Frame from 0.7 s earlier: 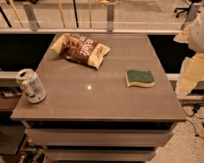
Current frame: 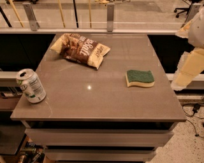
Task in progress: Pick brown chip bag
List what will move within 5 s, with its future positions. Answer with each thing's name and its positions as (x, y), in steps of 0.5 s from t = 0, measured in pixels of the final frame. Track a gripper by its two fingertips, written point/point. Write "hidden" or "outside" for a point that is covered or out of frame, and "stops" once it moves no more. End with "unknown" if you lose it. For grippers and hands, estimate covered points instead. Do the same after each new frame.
robot gripper with yellow fingers: (175, 88)/(177, 34) (161, 72)/(168, 23) (148, 56)/(159, 12) (134, 44)/(147, 4) (121, 40)/(130, 4) (109, 37)/(117, 4) (105, 35)/(115, 4) (102, 36)/(112, 5) (96, 41)/(106, 11) (88, 47)/(98, 19) (79, 52)/(90, 25)

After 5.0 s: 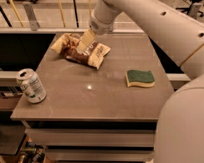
brown chip bag: (81, 50) (81, 50) (81, 50) (80, 50) (78, 50) (77, 50) (76, 50) (76, 44) (76, 39) (77, 33) (77, 27)
robot gripper with yellow fingers: (79, 52)/(90, 25) (76, 55)/(86, 30) (72, 59)/(83, 34) (74, 60)/(83, 39) (76, 60)/(83, 44) (77, 59)/(81, 49) (78, 58)/(80, 52) (80, 51)/(82, 46) (82, 45)/(84, 40) (84, 38)/(85, 34) (85, 32)/(87, 28)

